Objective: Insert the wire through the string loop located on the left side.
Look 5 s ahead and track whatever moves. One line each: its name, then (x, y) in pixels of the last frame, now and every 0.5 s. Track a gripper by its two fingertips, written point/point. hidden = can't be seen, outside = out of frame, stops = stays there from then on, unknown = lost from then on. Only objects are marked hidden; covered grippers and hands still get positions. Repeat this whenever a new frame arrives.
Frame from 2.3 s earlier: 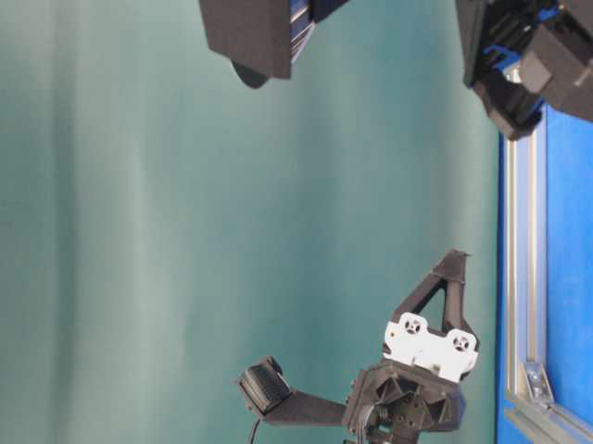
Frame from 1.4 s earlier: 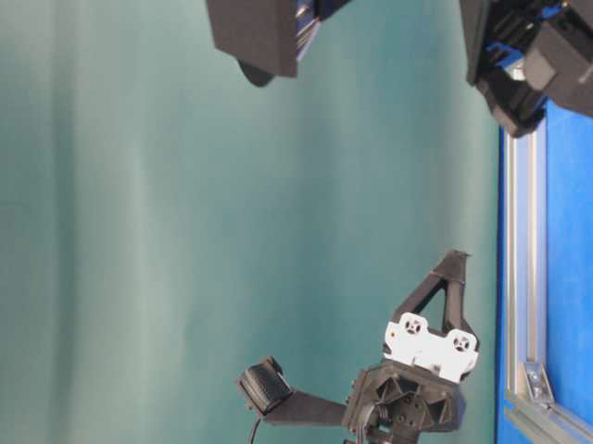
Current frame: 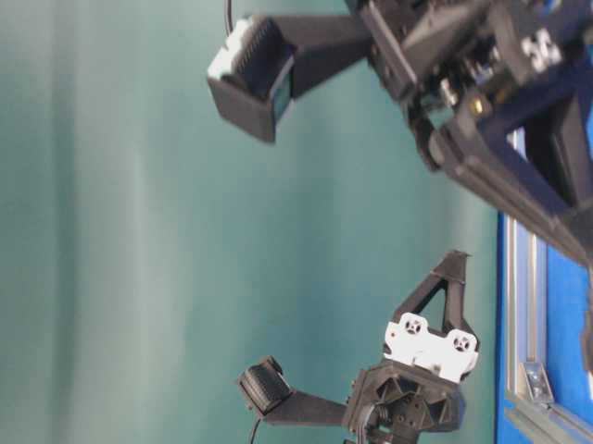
left gripper: (465, 253)/(459, 251) (465, 253)/(459, 251) (465, 253)/(459, 251) (465, 253)/(459, 251) (465, 253)/(459, 251) (465, 253)/(459, 251) (465, 253)/(459, 251) (465, 253)/(459, 251) (466, 260)/(460, 259) (466, 340)/(459, 338) outside

